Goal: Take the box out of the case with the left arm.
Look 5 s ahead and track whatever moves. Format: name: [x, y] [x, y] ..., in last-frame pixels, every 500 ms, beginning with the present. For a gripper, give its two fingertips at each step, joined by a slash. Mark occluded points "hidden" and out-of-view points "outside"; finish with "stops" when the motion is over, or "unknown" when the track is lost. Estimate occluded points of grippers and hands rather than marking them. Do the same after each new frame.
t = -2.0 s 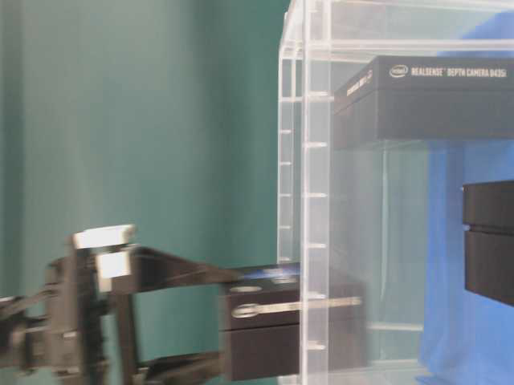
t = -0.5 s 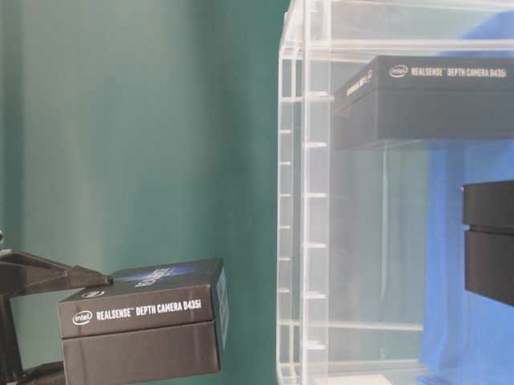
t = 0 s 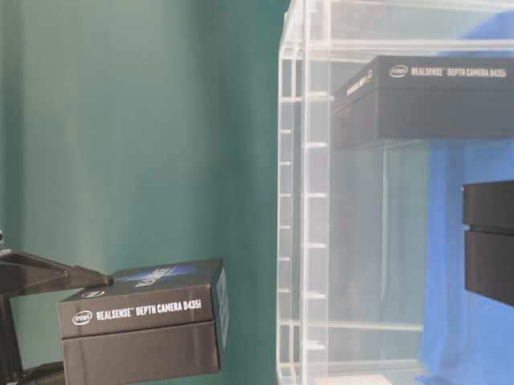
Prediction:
black RealSense camera box: [143, 322] [143, 322] [140, 334] [133, 367] hidden hidden hidden hidden hidden hidden hidden
robot's left gripper: [118, 353]/[103, 277] [118, 353]/[103, 277] [115, 356]/[99, 277] outside/[73, 331] outside outside outside outside outside outside outside

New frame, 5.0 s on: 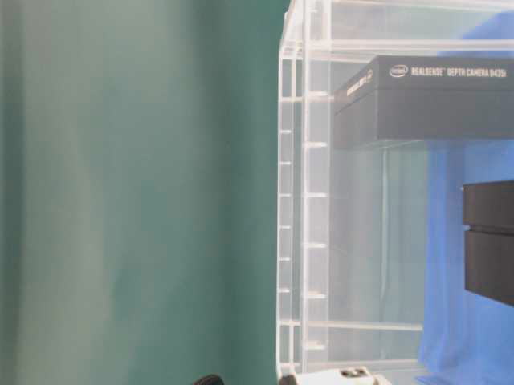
robot's left gripper: outside outside outside outside outside outside outside outside outside outside/[214, 347] [223, 323]/[208, 224]

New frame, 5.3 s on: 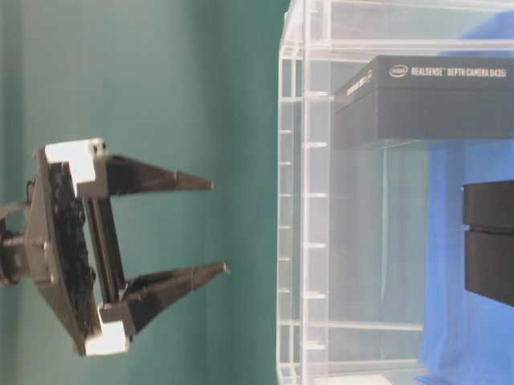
robot's left gripper: [222, 271]/[206, 172] [241, 188]/[221, 87] [259, 155]/[244, 53] [264, 153]/[249, 51] [266, 153]/[252, 52] [267, 154]/[252, 52] [284, 161]/[273, 60] [331, 169]/[326, 69] [350, 167]/[343, 69] [353, 159]/[343, 61] [352, 158]/[342, 61]

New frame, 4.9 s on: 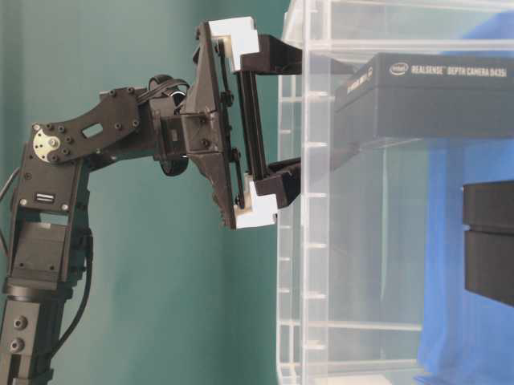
black RealSense camera box: [424, 100] [424, 100] [424, 99] [423, 99] [421, 100] [379, 109] [262, 116] [188, 113] [161, 113] stops
robot's left gripper: [352, 158]/[342, 61] [353, 155]/[342, 58] [379, 160]/[371, 63] [387, 154]/[378, 72] [394, 142]/[384, 71] [342, 164]/[331, 92] [234, 160]/[219, 87] [159, 164]/[139, 92] stops

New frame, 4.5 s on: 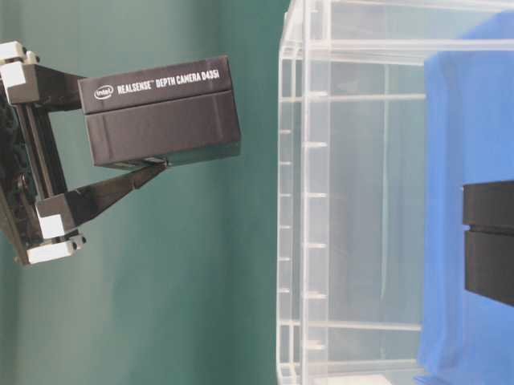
black RealSense camera box: [161, 113] [161, 113] [138, 87] [98, 46] [195, 24] [392, 17] [469, 44] [512, 80] [512, 68] [512, 56] [512, 44]
robot's left gripper: [159, 166]/[139, 93] [161, 166]/[142, 93] [148, 150]/[124, 64] [103, 139]/[63, 9] [115, 136]/[75, 5] [339, 127]/outside outside/[491, 8] outside outside outside [483, 163]/outside

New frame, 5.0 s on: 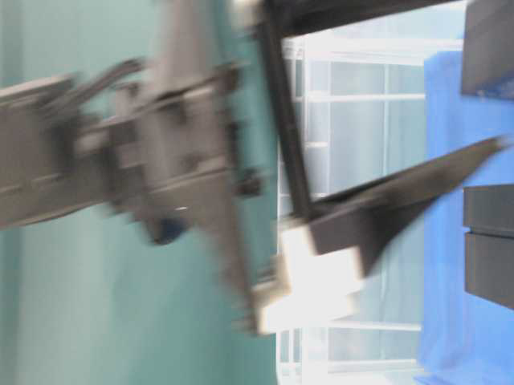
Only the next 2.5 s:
robot's left gripper: [481, 163]/outside [334, 135]/outside [323, 234]/[276, 58] outside/[197, 376] outside outside

